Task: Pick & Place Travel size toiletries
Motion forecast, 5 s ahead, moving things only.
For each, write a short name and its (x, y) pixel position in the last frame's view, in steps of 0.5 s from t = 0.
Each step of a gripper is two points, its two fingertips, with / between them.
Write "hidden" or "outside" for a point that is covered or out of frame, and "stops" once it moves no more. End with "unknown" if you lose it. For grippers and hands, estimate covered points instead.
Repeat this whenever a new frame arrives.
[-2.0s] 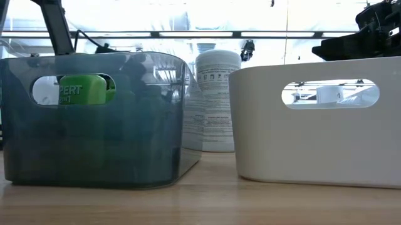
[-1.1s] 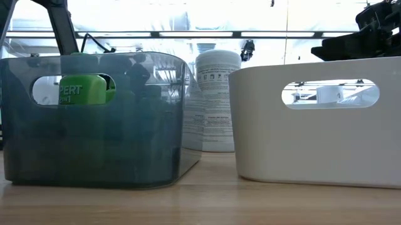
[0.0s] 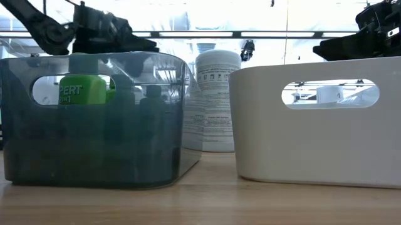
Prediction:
robot's left gripper: (157, 48)/(154, 43) (132, 33)/(130, 24) (101, 63)/(103, 53) (100, 90)/(102, 81) (74, 110)/(78, 101) (80, 130)/(87, 111) (90, 133)/(95, 118) (80, 142)/(80, 136) (69, 147)/(68, 146) (60, 141)/(58, 138) (72, 105)/(72, 98)

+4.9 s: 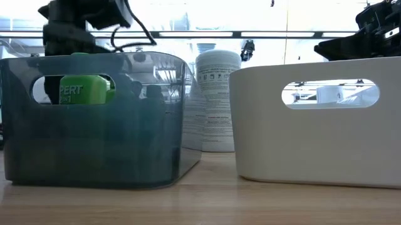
robot's left gripper: (70, 113)/(69, 108) (90, 79)/(92, 72) (119, 69)/(122, 62) (139, 73)/(143, 68) (155, 91)/(157, 88) (163, 95)/(163, 94) (151, 117)/(150, 117) (150, 130)/(149, 131) (151, 130)/(149, 131) (148, 117)/(147, 118) (157, 75)/(159, 73)

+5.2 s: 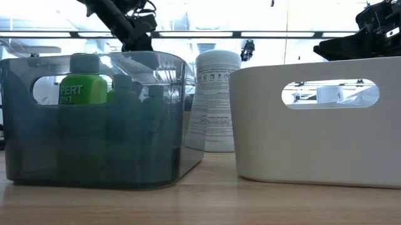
robot's left gripper: (155, 67)/(158, 64) (157, 43)/(154, 34) (121, 50)/(121, 42) (106, 50)/(104, 41) (107, 57)/(103, 47) (102, 48)/(93, 36) (102, 62)/(96, 53) (103, 73)/(97, 64) stops

